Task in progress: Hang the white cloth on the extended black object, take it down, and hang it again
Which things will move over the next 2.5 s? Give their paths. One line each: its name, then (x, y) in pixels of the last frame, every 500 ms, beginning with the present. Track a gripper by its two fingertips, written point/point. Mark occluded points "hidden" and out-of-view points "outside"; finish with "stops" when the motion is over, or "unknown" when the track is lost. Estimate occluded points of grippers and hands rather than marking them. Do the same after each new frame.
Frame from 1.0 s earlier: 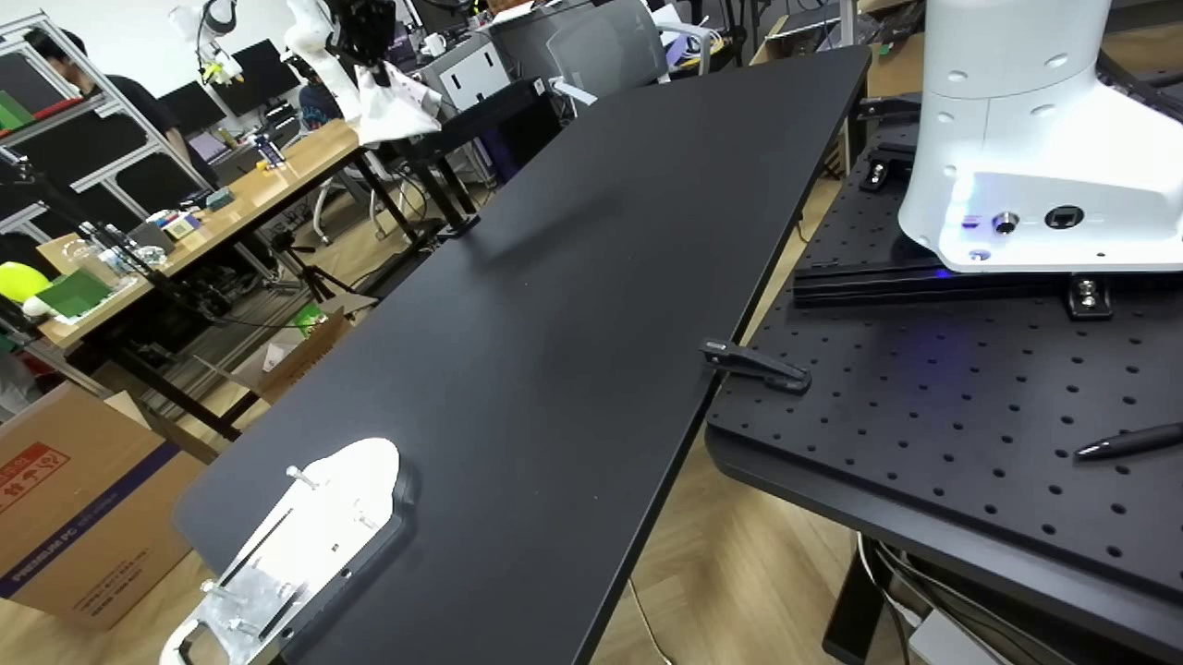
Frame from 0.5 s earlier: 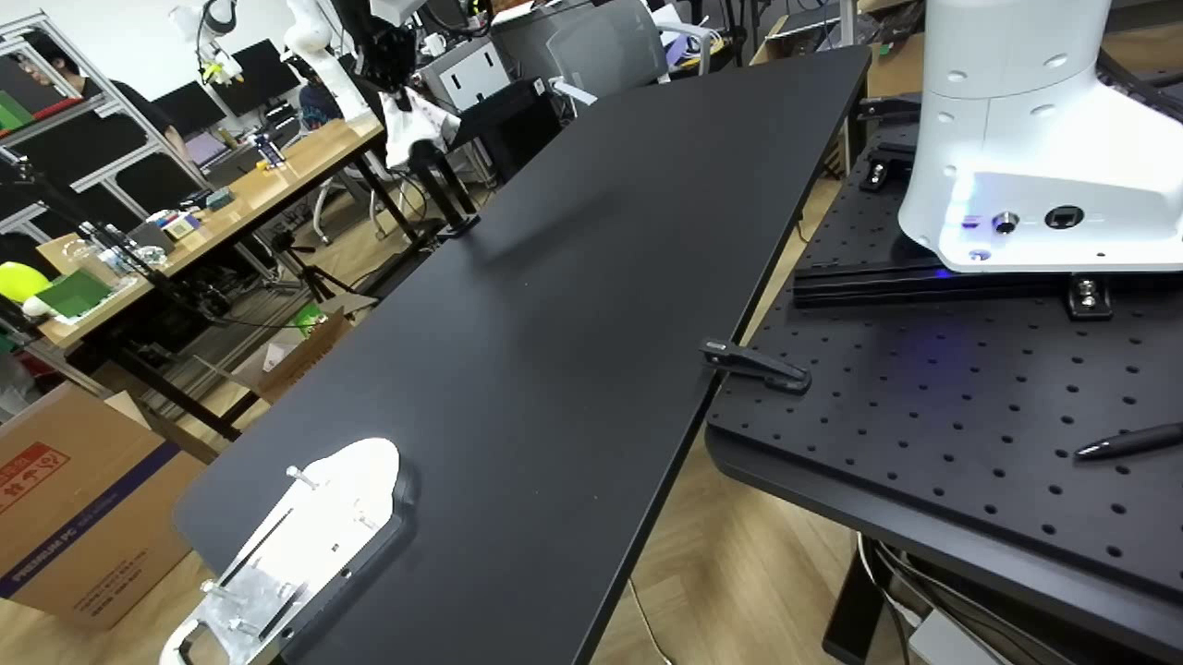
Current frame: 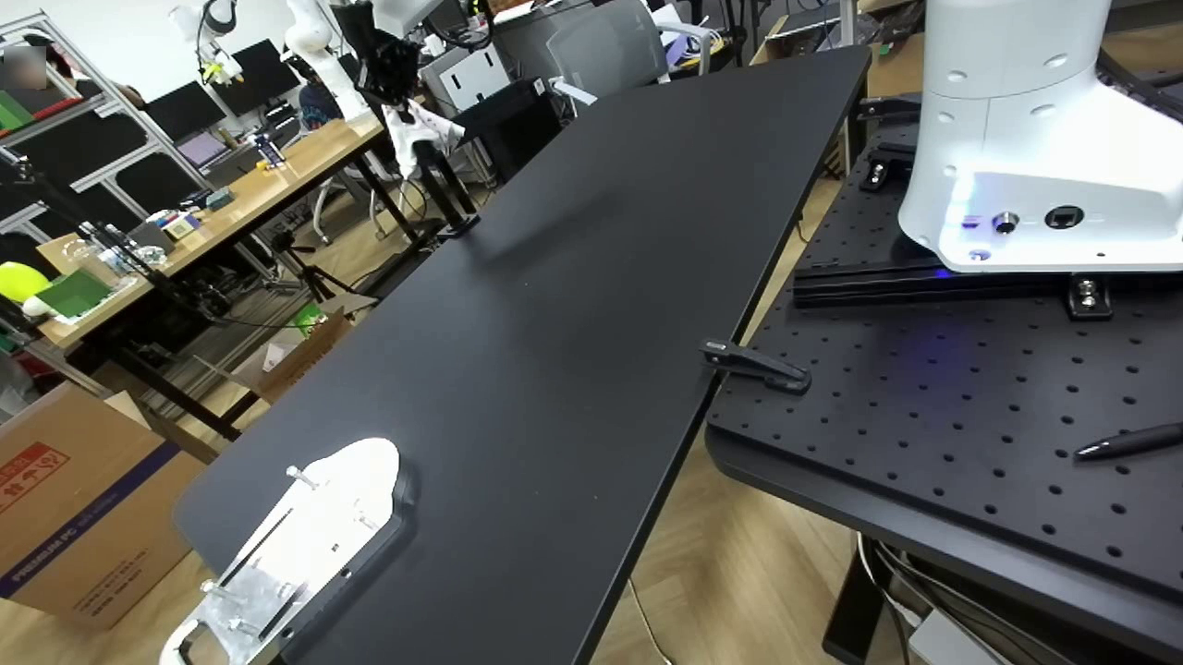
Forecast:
white cloth: (420, 135) (424, 137) (436, 142) (439, 154) (442, 166) (444, 175)
black robot gripper: (405, 122)/(412, 118) (408, 124)/(416, 120) (433, 129)/(440, 126) (413, 122)/(429, 113) (393, 115)/(417, 101) (377, 109)/(408, 91)

